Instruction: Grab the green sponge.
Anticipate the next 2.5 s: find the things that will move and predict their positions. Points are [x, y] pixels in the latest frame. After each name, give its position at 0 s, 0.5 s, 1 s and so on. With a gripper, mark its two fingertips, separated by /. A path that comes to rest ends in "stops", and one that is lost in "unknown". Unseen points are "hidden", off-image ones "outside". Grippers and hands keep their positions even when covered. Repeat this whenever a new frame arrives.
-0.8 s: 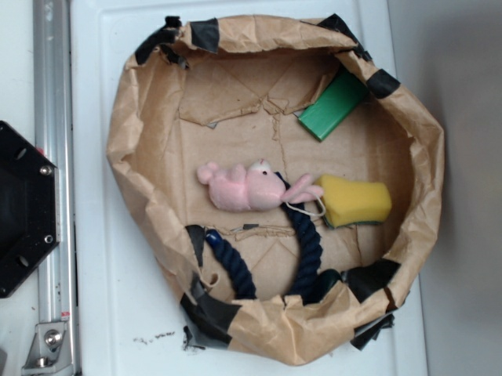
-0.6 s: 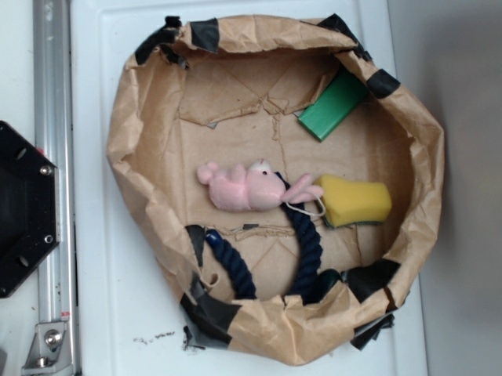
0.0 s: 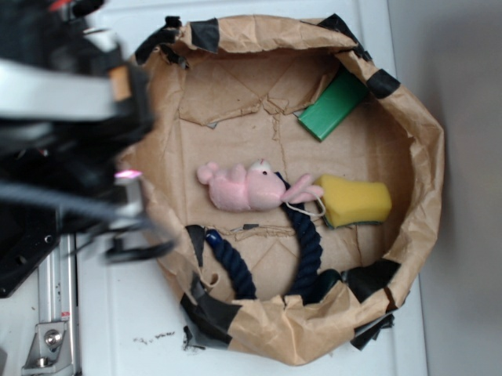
yellow and green sponge: [353, 201] [353, 201] [353, 201] [353, 201] [334, 162] [295, 115]
black robot gripper: [118, 98]/[118, 213] [289, 116]/[282, 213] [341, 142]/[334, 229] [350, 173]/[345, 226] [333, 141]/[327, 189] [296, 92]/[290, 147]

